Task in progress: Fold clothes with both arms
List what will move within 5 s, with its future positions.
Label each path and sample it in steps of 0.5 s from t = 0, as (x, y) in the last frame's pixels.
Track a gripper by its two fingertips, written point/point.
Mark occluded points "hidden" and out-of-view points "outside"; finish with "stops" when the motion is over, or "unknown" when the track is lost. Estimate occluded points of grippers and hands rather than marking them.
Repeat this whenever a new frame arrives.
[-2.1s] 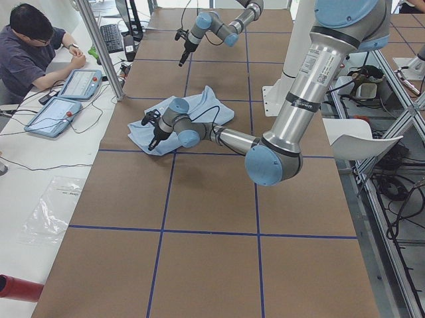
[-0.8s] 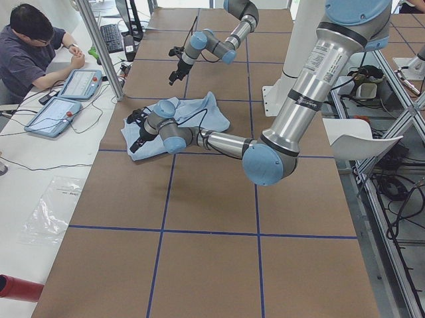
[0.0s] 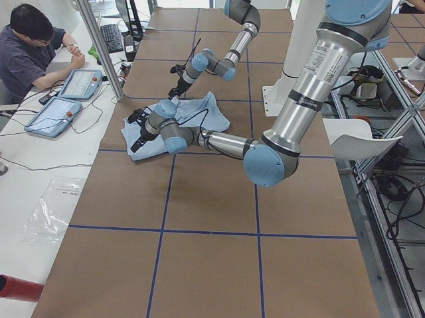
light blue shirt: (175, 126) (176, 125) (176, 125) (184, 113) (193, 99) stops
robot's right gripper: (170, 99)/(178, 96) (171, 99)/(174, 98) (174, 97)/(175, 97) (188, 84)/(189, 83) (203, 73)/(203, 73) (202, 72)/(203, 71) (200, 69)/(203, 64) (197, 80)/(201, 71) (195, 93)/(199, 81) (199, 96)/(202, 83) (202, 95)/(204, 82)

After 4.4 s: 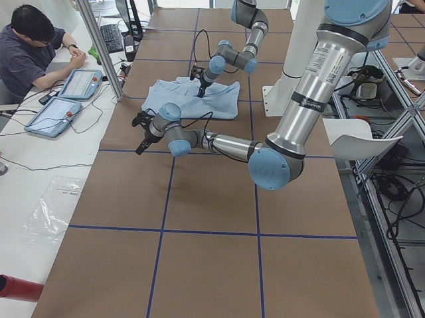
robot's left gripper: (139, 153)/(149, 142) (139, 153)/(149, 142) (139, 153)/(149, 142) (138, 152)/(149, 141) (139, 150)/(150, 138) (161, 135)/(170, 122) (200, 120)/(206, 105) (220, 116)/(223, 102) (227, 117)/(229, 106) (228, 119)/(229, 109) (229, 120)/(231, 111)
robot's right gripper: (199, 96)/(201, 83) (202, 95)/(204, 82) (203, 89)/(204, 76) (207, 73)/(207, 59) (208, 63)/(208, 50) (209, 64)/(209, 55) stops

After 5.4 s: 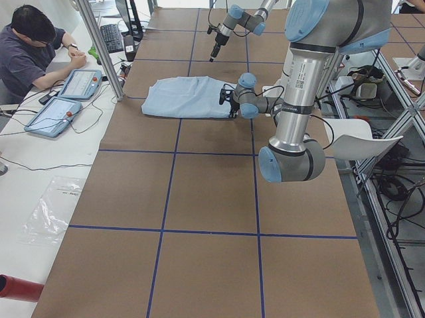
light blue shirt: (192, 98) (191, 98) (191, 97) (191, 97) (191, 97) (191, 97) (191, 97) (191, 97) (195, 97) (201, 98) (208, 98)
robot's left gripper: (230, 118)/(231, 113) (231, 113)/(231, 113) (231, 112)/(231, 112) (231, 111)/(231, 111) (231, 111)/(231, 111) (231, 110)/(231, 110) (231, 110)/(231, 110) (231, 109)/(231, 109) (232, 109)/(232, 108) (235, 100)/(235, 100) (244, 85)/(244, 84)
robot's right gripper: (210, 62)/(211, 57) (211, 62)/(213, 58) (217, 71)/(224, 67) (230, 83)/(237, 77) (233, 88)/(240, 83) (234, 91)/(242, 86) (233, 91)/(239, 88) (234, 91)/(237, 89) (234, 90)/(234, 90) (234, 82)/(234, 82) (242, 63)/(242, 63)

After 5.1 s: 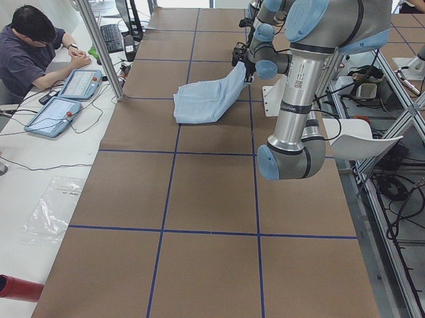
light blue shirt: (209, 98) (207, 100) (204, 101) (201, 103) (197, 104) (193, 105) stops
robot's left gripper: (245, 82)/(245, 82) (239, 83)/(239, 83) (216, 93)/(216, 93) (196, 104)/(196, 104) (185, 112)/(185, 112) (177, 111)/(177, 111) (173, 112)/(175, 107) (173, 116)/(178, 105) (176, 125)/(181, 115) (164, 125)/(168, 114) (151, 120)/(156, 109)
robot's right gripper: (243, 61)/(243, 61) (230, 60)/(230, 60) (212, 73)/(212, 73) (197, 82)/(197, 82) (188, 89)/(189, 88) (184, 87)/(184, 87) (179, 85)/(181, 84) (174, 82)/(181, 77) stops

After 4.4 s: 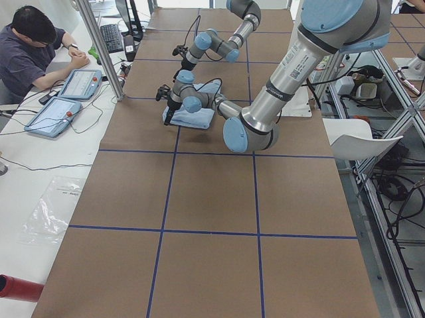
robot's left gripper: (166, 124)/(170, 114) (152, 121)/(156, 110) (154, 119)/(159, 108) (155, 119)/(161, 107) (155, 118)/(161, 106) (155, 118)/(161, 106) (155, 117)/(161, 106) (161, 121)/(168, 109) (163, 132)/(175, 122) (164, 170)/(178, 157) (167, 203)/(177, 185)
robot's right gripper: (174, 83)/(182, 76) (176, 83)/(183, 77) (194, 84)/(201, 78) (210, 88)/(215, 81) (211, 91)/(216, 83) (209, 94)/(214, 87) (209, 85)/(213, 78) (200, 67)/(204, 59) (191, 38)/(192, 30) (201, 15)/(198, 7) (214, 10)/(212, 3)

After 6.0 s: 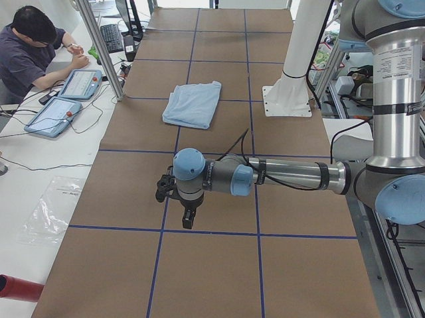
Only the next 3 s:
robot's left gripper: (190, 224)/(196, 201) (190, 226)/(196, 203) (190, 227)/(195, 204) (190, 228)/(196, 205) (192, 230)/(197, 207) stops

